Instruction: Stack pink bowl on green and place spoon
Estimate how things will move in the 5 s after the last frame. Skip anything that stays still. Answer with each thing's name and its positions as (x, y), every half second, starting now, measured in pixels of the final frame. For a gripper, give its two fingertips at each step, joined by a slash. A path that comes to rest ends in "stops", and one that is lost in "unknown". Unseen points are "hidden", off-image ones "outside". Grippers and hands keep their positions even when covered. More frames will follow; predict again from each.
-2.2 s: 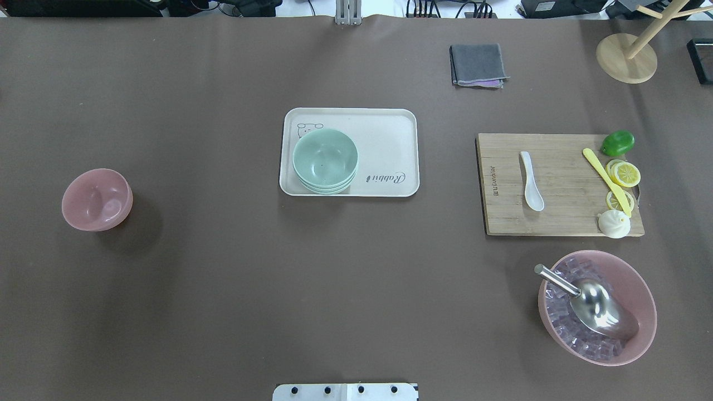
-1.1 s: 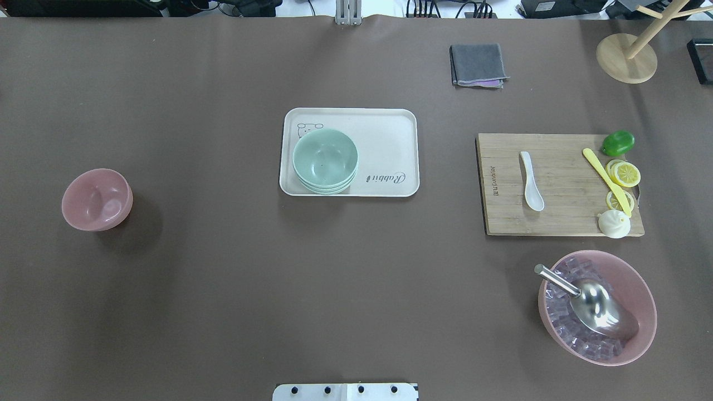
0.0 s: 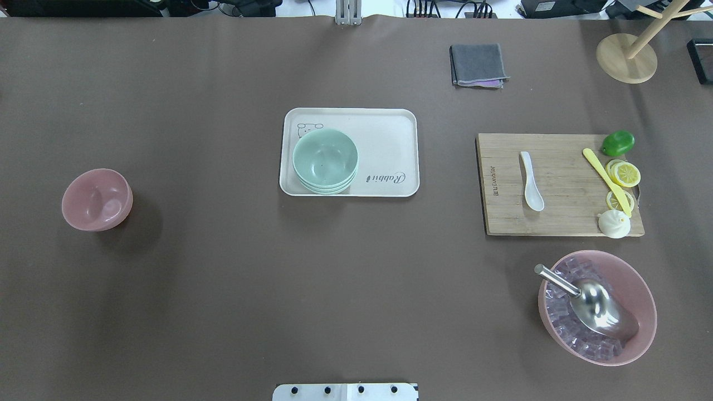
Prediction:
robot's left gripper: outside outside outside outside outside outside outside outside outside outside outside/(24, 111)

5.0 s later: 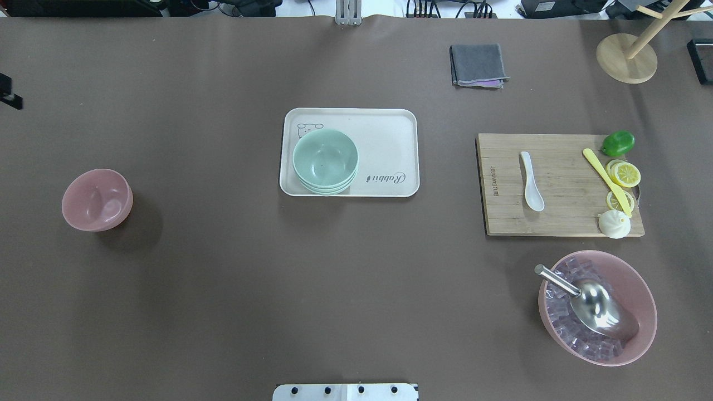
small pink bowl: (97, 200) (97, 200) (97, 200) (97, 200) (104, 210) (99, 177) (120, 135) (133, 119) (137, 116) stops
robot's left gripper: outside/(17, 107) (60, 181)/(98, 172) (57, 199)/(93, 191) (55, 214)/(85, 207) (76, 217)/(78, 217) (63, 192)/(65, 191) (89, 151)/(91, 150) (102, 135)/(103, 134) (105, 133)/(107, 132) stops
robot's right gripper: outside outside outside outside outside outside (622, 103)/(665, 104) (539, 136)/(580, 134) (513, 165)/(548, 162) (511, 174)/(540, 171) (521, 174)/(527, 173)

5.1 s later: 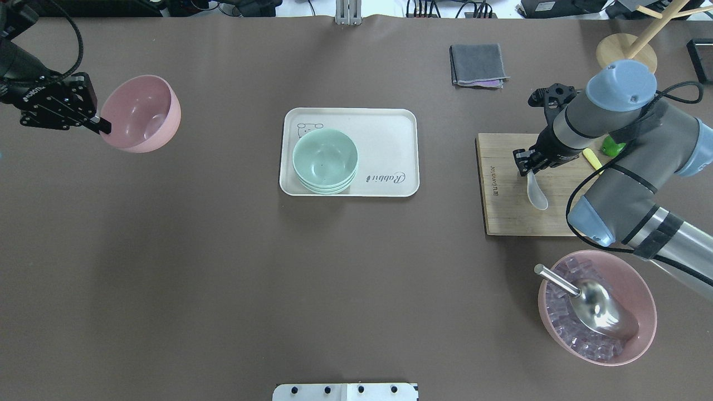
small pink bowl: (140, 114) (200, 121) (260, 128) (309, 136) (320, 147) (325, 151) stops
white spoon: (535, 188) (539, 172) (544, 156) (547, 144) (547, 143) (547, 143) (545, 141) (525, 130) (456, 115) (353, 138) (328, 139)
robot's left gripper: (108, 131)/(110, 130) (158, 105)/(159, 104) (247, 141)/(249, 140) (277, 150)/(279, 150) (288, 161)/(290, 160) (295, 165)/(297, 164) (289, 168)/(301, 162) (263, 145)/(298, 121) (114, 74)/(152, 47) outside/(3, 78) outside
robot's right gripper: (520, 173)/(527, 172) (526, 145)/(533, 145) (532, 126)/(539, 126) (531, 123)/(538, 123) (531, 123)/(538, 123) (530, 122)/(538, 122) (530, 122)/(537, 122) (523, 109)/(530, 110) (444, 93)/(452, 95) (342, 115)/(350, 117) (315, 115)/(323, 117)

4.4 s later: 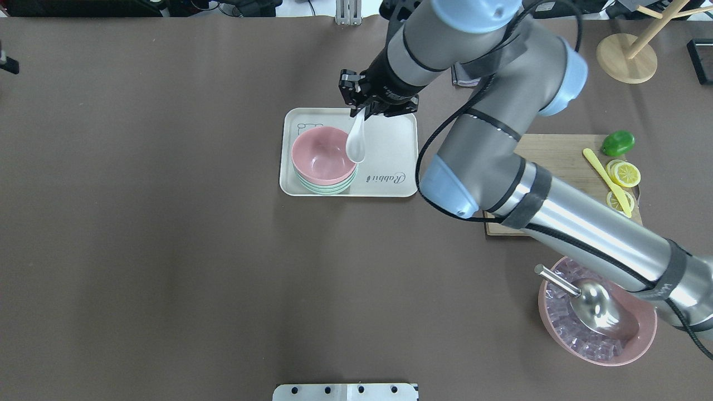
white spoon: (356, 138) (332, 139) (316, 140) (321, 145) (326, 149) stops
robot's left gripper: outside/(16, 70) outside outside outside outside outside outside outside outside outside outside
robot's right gripper: (354, 113)/(362, 116) (316, 114)/(323, 117) (315, 116)/(322, 118) (308, 114)/(330, 120) (334, 103)/(379, 114) (498, 95)/(547, 89) (671, 86)/outside outside outside outside outside

